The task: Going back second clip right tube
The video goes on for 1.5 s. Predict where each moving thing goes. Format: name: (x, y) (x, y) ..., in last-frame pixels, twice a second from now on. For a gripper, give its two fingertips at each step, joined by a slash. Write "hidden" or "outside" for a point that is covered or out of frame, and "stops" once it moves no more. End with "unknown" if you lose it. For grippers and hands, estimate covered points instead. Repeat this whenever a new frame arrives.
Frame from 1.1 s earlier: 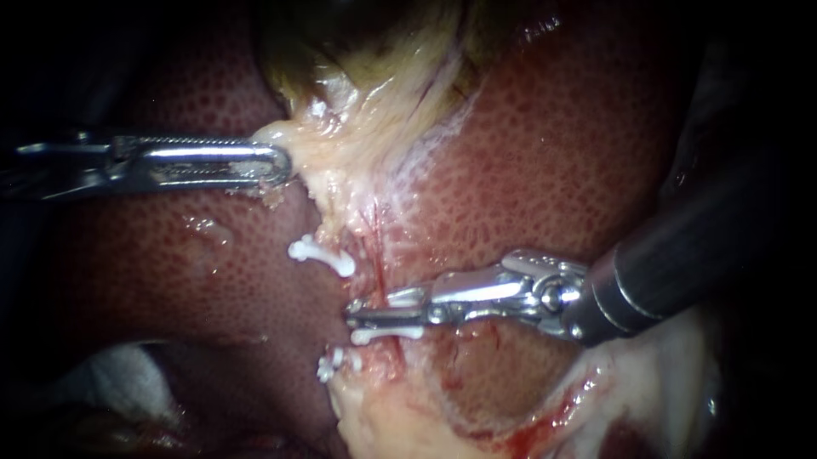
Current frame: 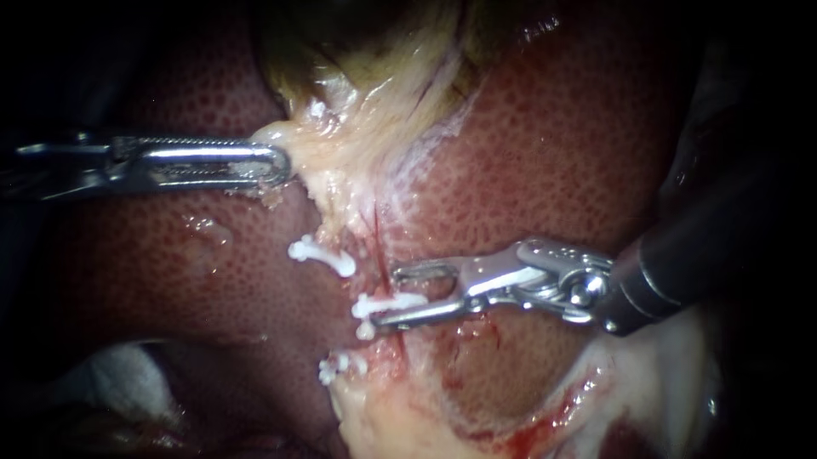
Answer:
white surgical clip: (389, 305) (390, 305) (396, 304) (411, 303)
white surgical clip: (391, 325) (391, 325) (397, 325) (410, 324)
white surgical clip: (322, 255) (322, 255) (333, 256) (363, 259)
left gripper: (290, 163)/(283, 176) (291, 163)/(283, 176) (313, 171)/(306, 183) (368, 189)/(361, 200)
right gripper: (393, 273)/(369, 325) (455, 242)/(449, 304) (492, 225)/(497, 292) (494, 228)/(499, 296)

